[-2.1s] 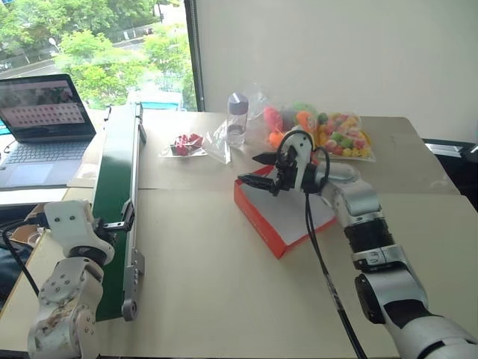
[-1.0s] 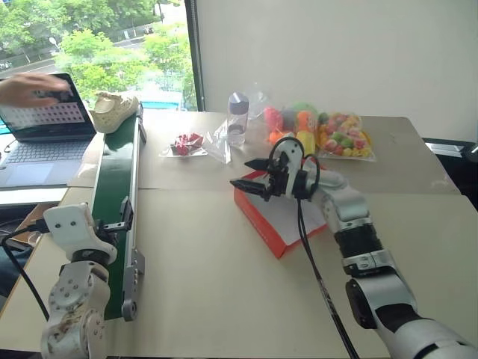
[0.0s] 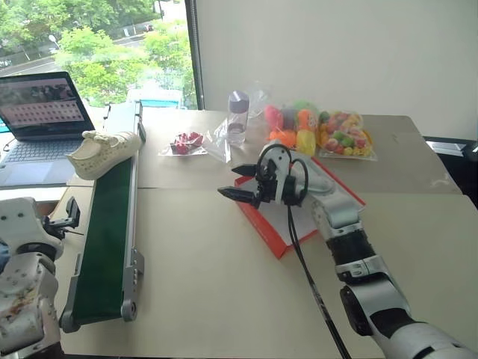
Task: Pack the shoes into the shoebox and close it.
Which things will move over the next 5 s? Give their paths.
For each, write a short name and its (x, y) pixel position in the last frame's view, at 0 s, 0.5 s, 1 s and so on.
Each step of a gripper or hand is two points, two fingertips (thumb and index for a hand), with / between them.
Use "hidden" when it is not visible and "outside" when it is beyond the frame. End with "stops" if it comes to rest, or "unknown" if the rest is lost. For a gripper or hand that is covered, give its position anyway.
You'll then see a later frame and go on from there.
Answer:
cream perforated shoe: (103, 154) (94, 185) (103, 189) (110, 198) (116, 209) (120, 221) (119, 236) (111, 198) (140, 140) (213, 141) (234, 147)
left gripper: (28, 205)/(73, 197) (45, 208)/(84, 213) (69, 200)/(96, 214) (75, 203)/(102, 219) (91, 206)/(120, 218) (109, 209)/(140, 218) (111, 221)/(134, 228) (104, 190)/(115, 193) (131, 137)/(142, 140) (204, 139)/(214, 145) (225, 145)/(235, 152)
right gripper: (217, 190)/(231, 170) (223, 191)/(238, 171) (228, 187)/(243, 166) (227, 187)/(242, 166) (227, 188)/(242, 167) (228, 190)/(243, 168) (231, 190)/(246, 168) (233, 181)/(249, 162) (241, 144)/(255, 134) (253, 104)/(260, 102) (248, 110)/(254, 109)

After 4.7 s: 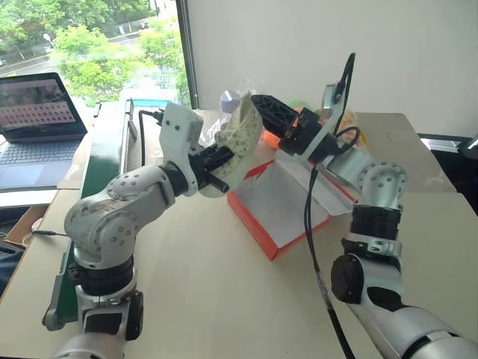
cream perforated shoe: (233, 147) (235, 147) (236, 150) (246, 141) (277, 163) (290, 191) (290, 200) (289, 200) stops
left gripper: (224, 146)/(234, 153) (226, 145)/(236, 151) (228, 144)/(238, 151) (219, 151)/(234, 165) (219, 171)/(234, 187) (219, 179)/(234, 195) (219, 179)/(235, 196) (184, 173)/(207, 186) (139, 164)/(171, 173) (81, 163)/(122, 165) (71, 175)/(113, 174)
right gripper: (251, 97)/(258, 97) (245, 119)/(251, 117) (246, 126)/(251, 124) (257, 117)/(261, 115) (277, 141)/(282, 138) (283, 173)/(288, 169) (277, 184)/(285, 176) (268, 179)/(276, 166) (258, 171)/(265, 154) (246, 167)/(253, 146) (233, 179)/(243, 157)

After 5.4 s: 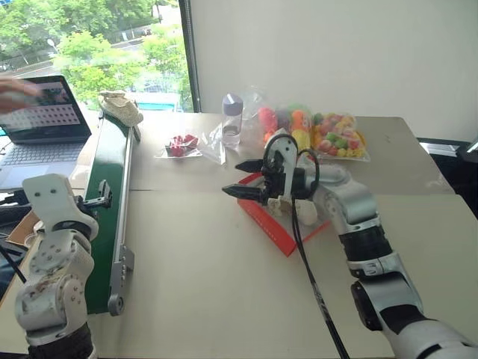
cream perforated shoe: (120, 108) (114, 120) (96, 135) (101, 116) (105, 113) (102, 131) (99, 154) (98, 171) (105, 174) (107, 178) (105, 162)
left gripper: (63, 184)/(105, 181) (76, 173)/(119, 173) (80, 171)/(123, 171) (78, 174)/(121, 174) (73, 179)/(116, 177) (59, 185)/(102, 183) (48, 193)/(92, 191) (59, 196)/(100, 197) (72, 196)/(113, 198) (82, 194)/(119, 197) (86, 175)/(118, 178)
human hand: (27, 105)/(41, 93) (101, 130)/(103, 108) (79, 133)/(107, 122) (85, 113)/(114, 103) outside outside outside outside outside outside outside

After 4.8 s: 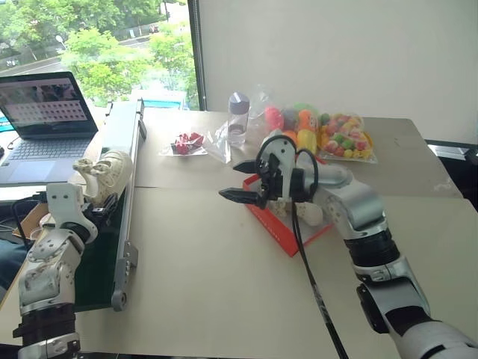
cream perforated shoe: (102, 179) (109, 136) (170, 120) (226, 123) (231, 150) (231, 150) (232, 151) (235, 154) (218, 195) (214, 204) (212, 204)
left gripper: (84, 191)/(116, 194) (90, 152)/(120, 154) (147, 135)/(178, 136) (197, 127)/(224, 130) (208, 124)/(230, 131) (208, 124)/(229, 130) (213, 121)/(234, 127) (220, 120)/(239, 125) (220, 120)/(240, 126) (221, 121)/(240, 126) (205, 138)/(223, 148)
right gripper: (219, 193)/(232, 168) (218, 191)/(232, 167) (243, 91)/(252, 91) (249, 93)/(257, 95) (249, 94)/(257, 96) (261, 132)/(278, 121) (260, 169)/(278, 147) (252, 180)/(272, 166) (246, 187)/(266, 174) (240, 194)/(261, 179) (240, 198)/(261, 182)

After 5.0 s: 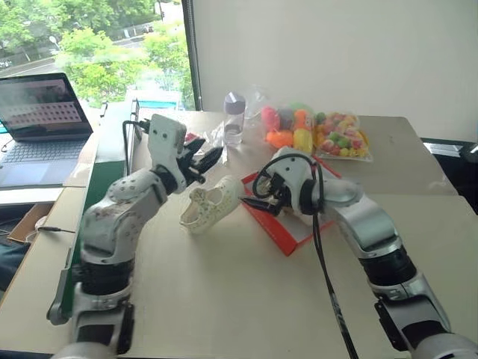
cream perforated shoe: (212, 204) (212, 204) (212, 204) (214, 204) (218, 206) (217, 200) (229, 183) (241, 174) (246, 183) (247, 181) (249, 169)
left gripper: (205, 138)/(223, 148) (193, 192)/(206, 206) (196, 209)/(207, 223) (199, 218)/(209, 231) (203, 217)/(211, 224) (208, 201)/(215, 204) (225, 180)/(232, 183) (245, 167)/(252, 171) (250, 170)/(257, 174) stops
right gripper: (240, 198)/(261, 182) (244, 200)/(264, 184) (247, 200)/(266, 184) (250, 200)/(269, 184) (250, 198)/(269, 182) (248, 181)/(265, 172) (248, 150)/(261, 158) (246, 129)/(255, 148) (251, 158)/(255, 161) (252, 158)/(257, 159) (242, 147)/(247, 146)

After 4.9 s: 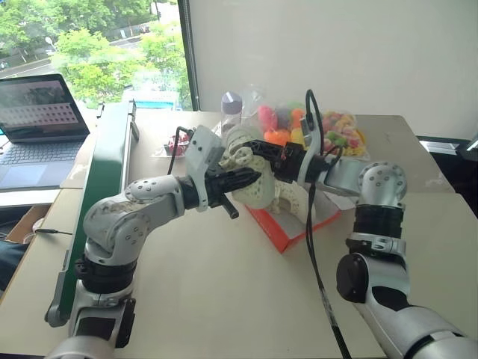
cream perforated shoe: (286, 197) (286, 197) (286, 197) (286, 197) (287, 197) (289, 196) (294, 197) (297, 197) (295, 200) stops
cream perforated shoe: (249, 168) (249, 176) (280, 165) (288, 186) (287, 194) (287, 197) (286, 203) (285, 210) (281, 204) (279, 193) (284, 200)
left gripper: (254, 171)/(261, 174) (246, 171)/(254, 177) (215, 156)/(227, 166) (215, 166)/(228, 178) (217, 171)/(230, 184) (216, 174)/(229, 187) (218, 177)/(230, 190) (221, 180)/(233, 194) (224, 179)/(235, 193) stops
right gripper: (242, 144)/(247, 144) (242, 156)/(247, 155) (275, 147)/(280, 146) (284, 169)/(288, 169) (283, 182)/(288, 180) (284, 191)/(289, 188) (283, 205)/(288, 202) (282, 218)/(290, 213) (277, 212)/(293, 198) (279, 188)/(298, 174) (288, 181)/(300, 173)

